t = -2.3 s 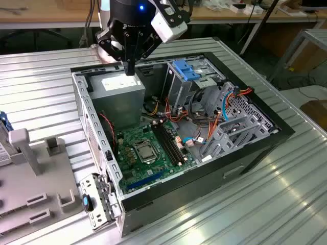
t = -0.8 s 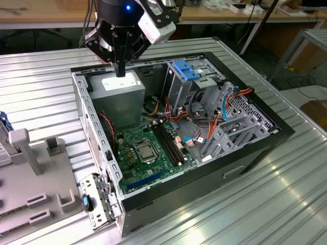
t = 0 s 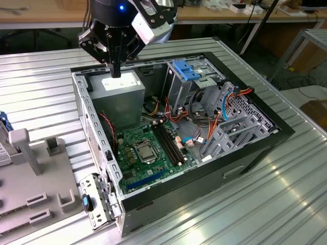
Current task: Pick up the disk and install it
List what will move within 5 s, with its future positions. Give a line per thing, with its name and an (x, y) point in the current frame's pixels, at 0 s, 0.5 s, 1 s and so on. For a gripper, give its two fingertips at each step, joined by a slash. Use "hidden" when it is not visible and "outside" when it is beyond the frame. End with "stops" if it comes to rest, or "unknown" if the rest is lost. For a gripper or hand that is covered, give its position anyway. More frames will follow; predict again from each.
gripper: (114, 76)/(113, 76) (111, 76)/(111, 76) (107, 77)/(107, 77) (104, 77)/(103, 77) (100, 78)/(100, 78) (96, 78)/(96, 78) (92, 79)/(92, 79) (85, 80)/(85, 80) (81, 81)/(80, 81) (76, 81)/(76, 81) (72, 82)/(71, 82)

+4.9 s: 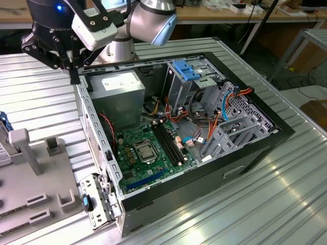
gripper: (72, 82)/(72, 82) (68, 83)/(67, 83) (62, 84)/(61, 84) (57, 84)/(57, 84) (52, 85)/(52, 85) (47, 86)/(47, 86) (43, 87)/(42, 87) (37, 87)/(36, 87) (30, 88)/(30, 89) (25, 89)/(24, 89) (20, 90)/(19, 90)

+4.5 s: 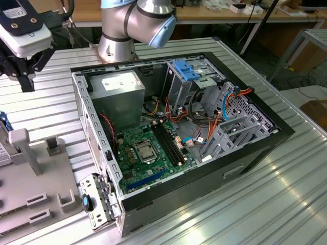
gripper: (25, 89)/(24, 89) (20, 90)/(19, 90) (14, 91)/(14, 91) (7, 92)/(6, 92) outside outside outside outside outside outside outside

